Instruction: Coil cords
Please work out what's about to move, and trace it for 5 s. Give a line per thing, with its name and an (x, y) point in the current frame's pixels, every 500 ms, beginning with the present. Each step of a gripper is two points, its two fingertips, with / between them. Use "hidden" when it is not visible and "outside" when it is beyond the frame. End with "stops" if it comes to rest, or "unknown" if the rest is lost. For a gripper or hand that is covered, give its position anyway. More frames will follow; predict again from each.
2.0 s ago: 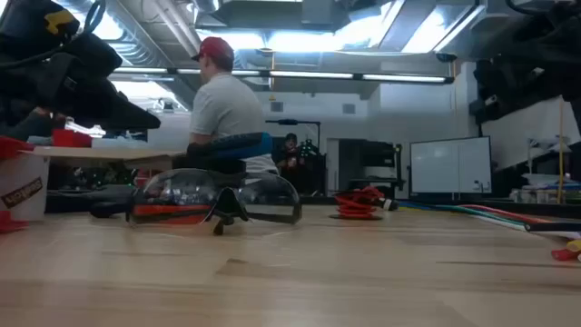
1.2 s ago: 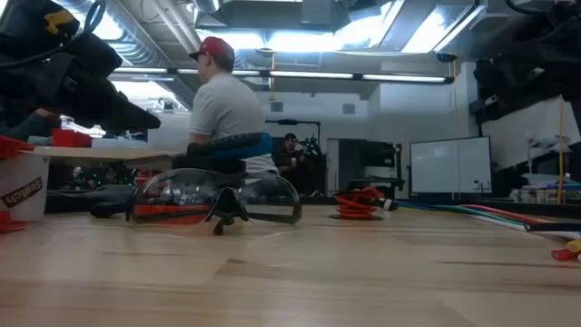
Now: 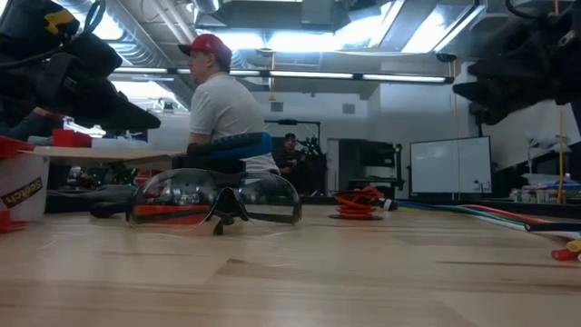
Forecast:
robot's left gripper: (158, 126)/(156, 125) (158, 126)/(156, 125) (169, 82)/(167, 79) (163, 12)/(161, 8) (167, 29)/(166, 25) (168, 34)/(167, 30) (169, 63)/(167, 58) stops
robot's right gripper: (465, 78)/(452, 95) (461, 36)/(450, 55) (456, 38)/(447, 60) (415, 41)/(413, 65) (355, 107)/(358, 131) (381, 151)/(385, 166) (383, 162)/(387, 178) (365, 193)/(370, 206) (360, 196)/(360, 196) (359, 194)/(360, 195) (360, 188)/(363, 200)

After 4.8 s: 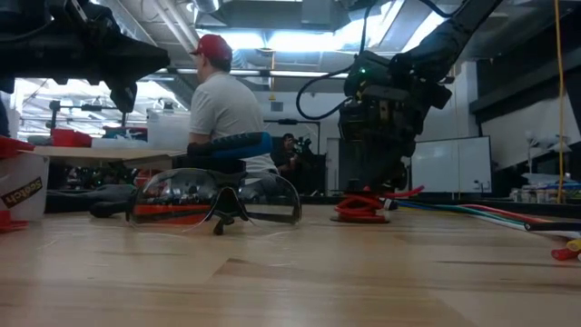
spool of red wire: (361, 206) (356, 203) (351, 199) (336, 185) (283, 127) (245, 80) (238, 68) (239, 71) (239, 71) (237, 66) (236, 65)
robot's left gripper: (169, 62)/(167, 57) (169, 62)/(167, 58) (169, 63)/(167, 59) (169, 63)/(167, 58) (169, 57)/(167, 52) (168, 36)/(166, 31) (181, 36)/(179, 31) (217, 44)/(218, 34) (218, 65)/(219, 59) (222, 78)/(223, 73) (224, 76)/(224, 76)
robot's right gripper: (360, 192)/(361, 196) (365, 180)/(367, 199) (370, 198)/(372, 212) (349, 185)/(349, 187) (303, 143)/(303, 145) (252, 72)/(252, 73) (249, 67)/(249, 68) (250, 69)/(250, 70) (250, 69)/(251, 70) (249, 66)/(249, 67) (247, 62)/(248, 63)

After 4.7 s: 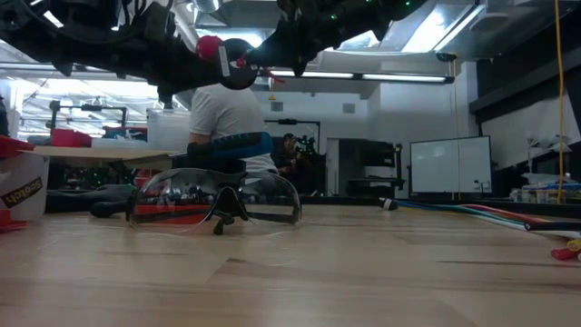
spool of red wire: (236, 64) (236, 65) (237, 65) (233, 64) (230, 63) (230, 62) (230, 61) (228, 64) (226, 79) (225, 71) (226, 61)
robot's left gripper: (223, 79)/(224, 76) (224, 76)/(224, 76) (224, 76)/(224, 76) (219, 78)/(219, 78) (214, 74)/(214, 74) (215, 72)/(215, 72) (215, 73)/(215, 73) (214, 75)/(214, 75) (210, 90)/(210, 90) (213, 74)/(213, 74) (215, 68)/(215, 68)
robot's right gripper: (247, 63)/(248, 64) (247, 61)/(247, 63) (246, 60)/(250, 69) (256, 64)/(263, 71) (266, 70)/(270, 80) (261, 77)/(266, 88) (262, 81)/(263, 86) (257, 74)/(257, 75) (253, 68)/(253, 68) (238, 35)/(238, 36) (231, 17)/(231, 18)

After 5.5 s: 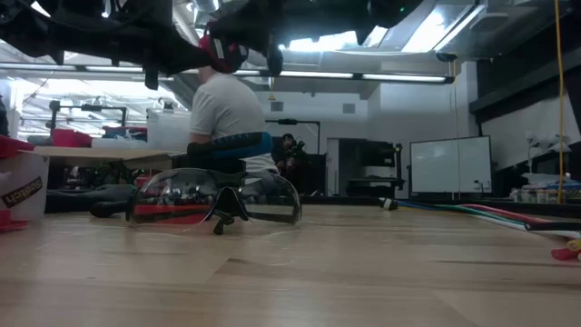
spool of red wire: (226, 50) (225, 50) (217, 59) (210, 68) (209, 74) (208, 74) (209, 62) (212, 52) (205, 82) (202, 82) (201, 74)
robot's left gripper: (214, 59)/(214, 59) (212, 59)/(212, 59) (203, 68)/(203, 68) (194, 76)/(194, 76) (192, 83)/(192, 83) (191, 85)/(191, 85) (195, 68)/(195, 68) (197, 61)/(197, 61) (186, 92)/(186, 92) (179, 108)/(179, 108) (181, 94)/(181, 94)
robot's right gripper: (211, 36)/(211, 37) (247, 108)/(248, 108) (271, 129)/(272, 129) (277, 101)/(278, 101) (260, 21)/(261, 22) outside (266, 62)/(266, 63) (318, 115)/(318, 115) (281, 75)/(281, 75) (261, 19)/(261, 19) (254, 19)/(254, 20)

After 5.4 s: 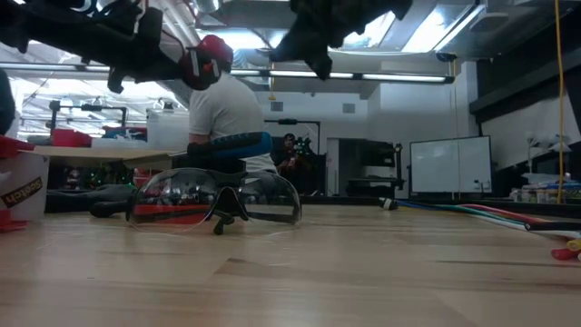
spool of red wire: (200, 67) (205, 60) (210, 52) (199, 78) (185, 113) (169, 114) (165, 102) (170, 89) (179, 77) (189, 74) (197, 70)
robot's left gripper: (186, 73)/(186, 73) (186, 71)/(186, 71) (195, 59)/(195, 59) (185, 97)/(185, 97) (169, 120)/(169, 120) (154, 112)/(154, 112) (147, 104)/(147, 104) (158, 82)/(158, 82) (165, 78)/(165, 78) (177, 77)/(177, 77) (188, 72)/(188, 72)
robot's right gripper: (273, 62)/(273, 63) (334, 125)/(334, 125) (351, 127)/(351, 127) (311, 105)/(311, 105) (269, 49)/(269, 49) (260, 6)/(260, 7) (265, 17)/(265, 18) (323, 123)/(324, 123) (323, 123)/(330, 124) (290, 96)/(302, 103) (243, 70)/(250, 84)

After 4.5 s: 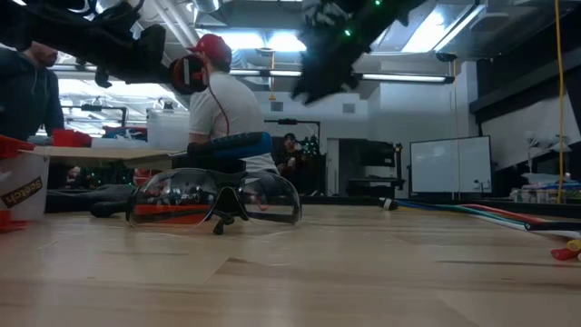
spool of red wire: (189, 74) (197, 70) (205, 66) (208, 62) (210, 57) (210, 55) (207, 55) (206, 54) (204, 63) (189, 92) (182, 98)
robot's left gripper: (177, 77)/(177, 77) (188, 72)/(188, 72) (192, 72)/(192, 72) (193, 70)/(193, 70) (196, 64)/(196, 64) (196, 63)/(196, 63) (193, 65)/(193, 65) (193, 49)/(193, 49) (187, 71)/(187, 71) (172, 99)/(172, 99) (169, 93)/(169, 93)
robot's right gripper: (290, 96)/(302, 103) (243, 70)/(250, 84) (228, 71)/(236, 85) (229, 72)/(238, 84) (229, 72)/(238, 84) (233, 77)/(234, 78) (216, 44)/(216, 46) (243, 113)/(243, 113) (259, 119)/(260, 119) (232, 67)/(233, 68) (221, 62)/(221, 63)

